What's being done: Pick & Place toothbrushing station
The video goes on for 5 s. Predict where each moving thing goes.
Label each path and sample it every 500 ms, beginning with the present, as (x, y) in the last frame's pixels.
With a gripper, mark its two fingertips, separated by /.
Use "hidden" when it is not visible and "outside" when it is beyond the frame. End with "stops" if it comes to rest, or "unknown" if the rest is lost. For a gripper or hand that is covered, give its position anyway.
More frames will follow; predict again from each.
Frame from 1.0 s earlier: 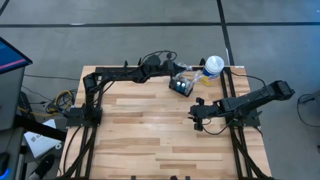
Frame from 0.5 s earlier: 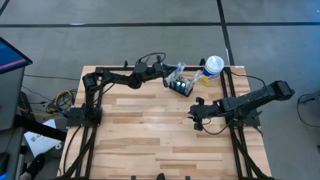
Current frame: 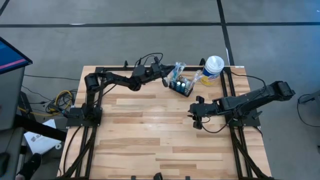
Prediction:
robot's left gripper: (175, 66)/(175, 66) (176, 68)/(176, 68) (176, 69)/(176, 69) (176, 72)/(176, 72) (176, 72)/(176, 72) (172, 71)/(174, 73) (165, 83)/(165, 86) (141, 96)/(141, 100) (127, 103)/(127, 106) (124, 106)/(124, 109) (125, 108)/(125, 111)
robot's right gripper: (188, 116)/(188, 112) (188, 116)/(189, 112) (188, 116)/(189, 112) (188, 116)/(189, 112) (188, 116)/(189, 112) (188, 116)/(189, 112) (186, 113)/(186, 109) (190, 109)/(190, 106) (199, 108)/(200, 105) (205, 108)/(205, 105) (205, 112)/(205, 109)

